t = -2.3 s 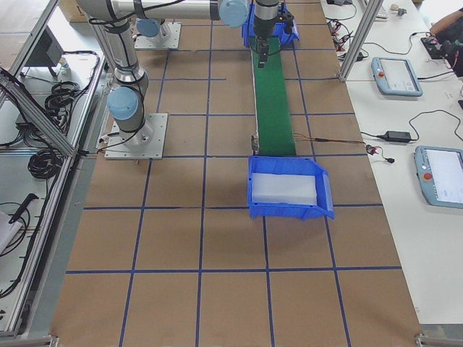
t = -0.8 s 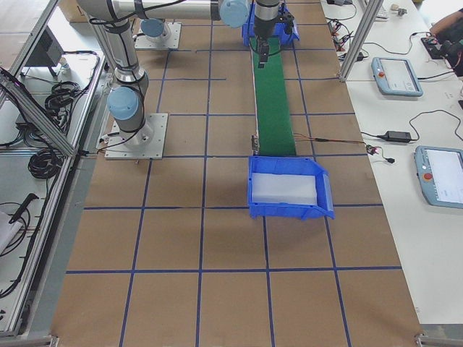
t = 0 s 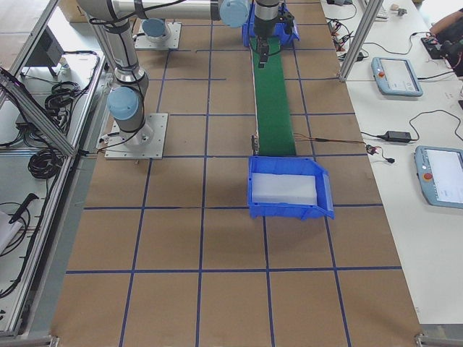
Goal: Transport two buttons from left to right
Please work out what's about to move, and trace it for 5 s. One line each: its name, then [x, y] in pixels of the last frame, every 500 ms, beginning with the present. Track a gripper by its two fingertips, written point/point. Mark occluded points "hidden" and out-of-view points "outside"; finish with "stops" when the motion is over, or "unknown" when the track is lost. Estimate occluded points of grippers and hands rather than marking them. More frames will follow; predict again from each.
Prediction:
robot's left gripper: [265, 15]/[266, 23] [263, 20]/[264, 28] [262, 23]/[263, 27] [266, 18]/[266, 21] [275, 8]/[275, 10] [277, 22]/[277, 25] [275, 38]/[275, 42] [271, 41]/[271, 45] [273, 28]/[274, 37] [280, 9]/[281, 17] [280, 10]/[280, 17]
robot's right gripper: [259, 53]/[261, 68] [259, 53]/[261, 67] [259, 53]/[261, 68] [260, 54]/[262, 68] [260, 55]/[263, 68] [264, 55]/[266, 69] [263, 55]/[266, 69] [260, 54]/[263, 67] [259, 56]/[265, 70] [258, 67]/[270, 80] [254, 87]/[271, 99]

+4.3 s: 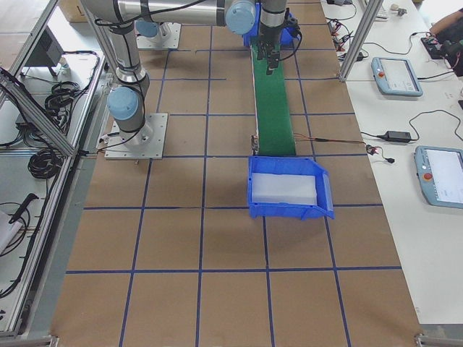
robot's left gripper: [278, 17]/[279, 26] [280, 7]/[280, 15] [281, 16]/[281, 24] [280, 21]/[279, 28] [279, 22]/[279, 25] [279, 12]/[279, 15] [275, 12]/[275, 15] [271, 30]/[272, 33] [270, 38]/[270, 41] [270, 37]/[271, 42] [274, 26]/[276, 36]
robot's right gripper: [260, 61]/[269, 75] [254, 78]/[268, 91] [255, 94]/[274, 103] [258, 107]/[279, 110] [259, 114]/[280, 114] stops

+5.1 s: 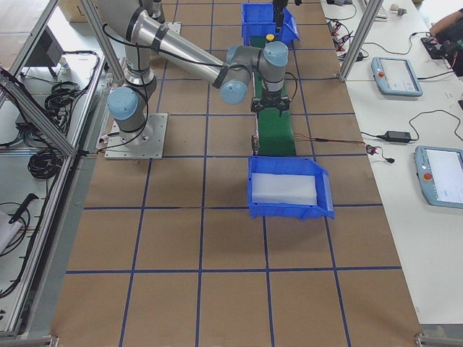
yellow push button: [270, 40] [270, 42] [270, 43] [271, 45] [271, 47] [271, 49] [271, 51] [271, 52] [271, 54] hidden hidden
robot's left gripper: [275, 24]/[277, 33] [273, 2]/[275, 11] outside outside stops
robot's right gripper: [258, 117]/[279, 116] [258, 118]/[279, 117] [259, 118]/[280, 117] [260, 118]/[280, 117] [265, 117]/[285, 116] [268, 120]/[288, 119] [268, 120]/[289, 119] [265, 121]/[286, 120] stops

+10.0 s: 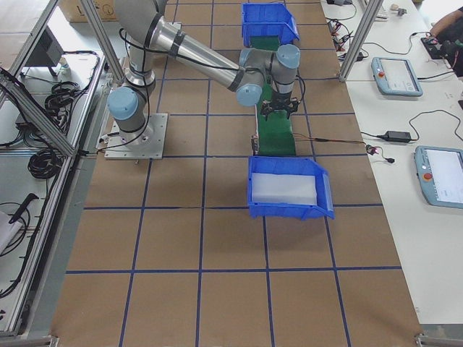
red push button: hidden hidden hidden [277, 111] [277, 113] [278, 115] [278, 117] [278, 120] stops
robot's right gripper: [267, 120]/[287, 119] [265, 120]/[285, 120] [265, 121]/[285, 120] [266, 121]/[287, 121] [265, 120]/[285, 121] [265, 121]/[285, 121] [266, 121]/[286, 121] [266, 121]/[286, 121] [266, 121]/[286, 121] [273, 125]/[280, 125] [276, 124]/[284, 124]

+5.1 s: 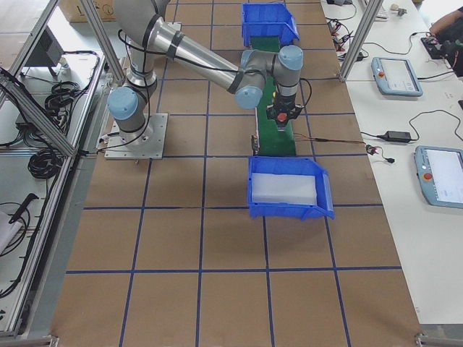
red push button: [281, 122] [282, 146] [283, 170] [284, 194] stops
yellow push button: [277, 99] [278, 101] [278, 104] [279, 106] [279, 109] hidden hidden [279, 116] [279, 118] [279, 121] [280, 123]
robot's right gripper: [278, 125]/[286, 125] [289, 145]/[298, 145] [287, 174]/[296, 174] [278, 196]/[287, 196] [276, 198]/[289, 199] [279, 174]/[303, 174] [279, 141]/[301, 140] [277, 134]/[298, 133] [276, 129]/[296, 128] [274, 125]/[294, 124] [271, 126]/[291, 126]

